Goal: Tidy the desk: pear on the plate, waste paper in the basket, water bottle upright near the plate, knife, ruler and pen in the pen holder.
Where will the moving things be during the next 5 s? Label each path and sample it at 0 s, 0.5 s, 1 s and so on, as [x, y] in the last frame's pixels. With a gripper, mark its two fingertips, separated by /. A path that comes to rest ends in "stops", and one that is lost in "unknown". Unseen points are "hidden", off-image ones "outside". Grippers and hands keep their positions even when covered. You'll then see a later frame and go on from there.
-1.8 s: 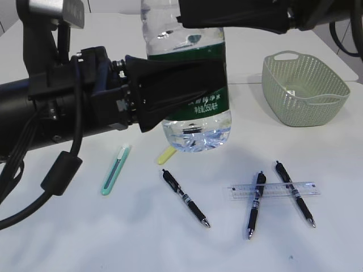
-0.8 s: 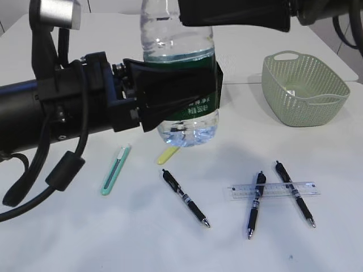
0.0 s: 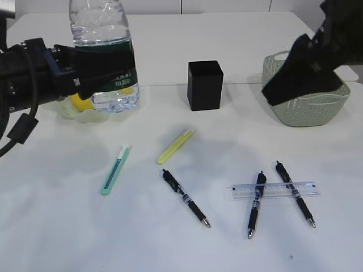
clear water bottle with green label: [104, 44] [72, 45] [47, 48] [56, 60] [66, 82] [72, 105] [77, 120] [81, 123] [78, 124] [76, 127] [76, 129]
robot's left gripper: [123, 57]/[134, 59] [99, 56]/[110, 59] [62, 61]/[75, 62] [73, 76]/[86, 83] [76, 92]/[89, 97] [82, 117]/[95, 123] [86, 135]/[98, 141] [91, 132]/[102, 137] [90, 131]/[104, 138] [90, 138]/[105, 146] [83, 124]/[102, 134]
robot's right gripper: [274, 98]/[294, 80] [336, 122]/outside [352, 114]/outside [347, 109]/outside stops

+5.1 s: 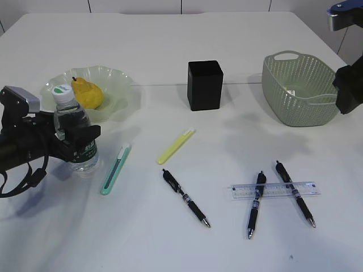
robot's left gripper: [82, 119]/[101, 130] [71, 81]/[93, 94] [40, 53]/[67, 61] outside/[16, 62] outside outside outside outside outside/[2, 95] stops
robot's right gripper: [346, 108]/outside [346, 108]/outside [346, 108]/outside [346, 108]/outside [346, 108]/outside [346, 108]/outside [345, 108]/outside [343, 109]/outside [324, 117]/[355, 100] [302, 155]/[317, 136] [296, 175]/[297, 153]

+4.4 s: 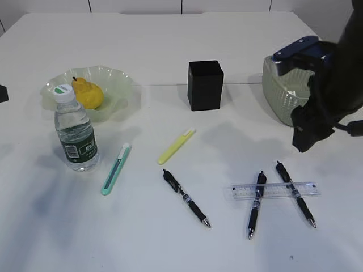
robot's left gripper: outside/[3, 95] outside/[3, 95] outside/[3, 95] outside/[4, 95] outside/[6, 100] stops
robot's right gripper: [303, 146]/[325, 127] [300, 174]/[304, 152] [277, 166]/[276, 143] [286, 171]/[278, 147] [283, 183]/[274, 160] [282, 195]/[274, 173] [283, 200]/[276, 179] [281, 197]/[273, 175] [277, 198]/[271, 176] [213, 124]/[227, 111] [192, 115]/[214, 119]

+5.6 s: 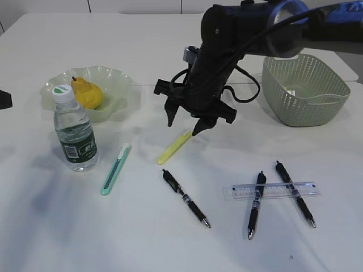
robot's right gripper: [174, 125]/[194, 132] [179, 132]/[196, 143] [176, 127]/[193, 137] [174, 136]/[191, 145] [176, 135]/[192, 144] [177, 134]/[193, 143] [177, 135]/[193, 145] [178, 138]/[194, 148] [180, 141]/[192, 148] [176, 126]/[188, 134] [179, 126]/[193, 133]

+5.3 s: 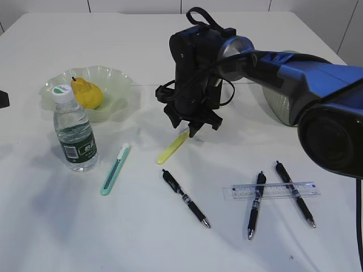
yellow utility knife: [176, 146] [176, 146] [176, 146] [176, 146] [176, 146] [176, 146] [176, 145] [175, 142] [175, 134] [173, 128] [172, 119]
robot's right gripper: [179, 127]/[193, 134] [180, 128]/[193, 135] [181, 128]/[195, 135] [183, 127]/[197, 134] [182, 132]/[195, 140] [181, 135]/[194, 142] [184, 138]/[190, 141] [182, 135]/[188, 138] [179, 121]/[185, 123] [171, 125]/[177, 126] [169, 107]/[176, 107]

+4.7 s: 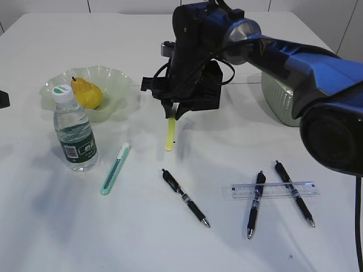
yellow utility knife: [172, 126] [179, 118] [202, 122] [225, 125] [240, 119] [231, 84] [217, 60] [207, 48] [205, 40] [201, 45] [201, 53]
robot's right gripper: [170, 116]/[176, 117] [172, 104]/[178, 104] [200, 113]/[206, 112] [225, 123]/[230, 121] [234, 104]/[239, 103] [230, 67]/[235, 67] [213, 31]/[218, 31] [200, 32]/[204, 31] [205, 21]/[209, 21] [201, 33]/[205, 33] [199, 45]/[202, 45]

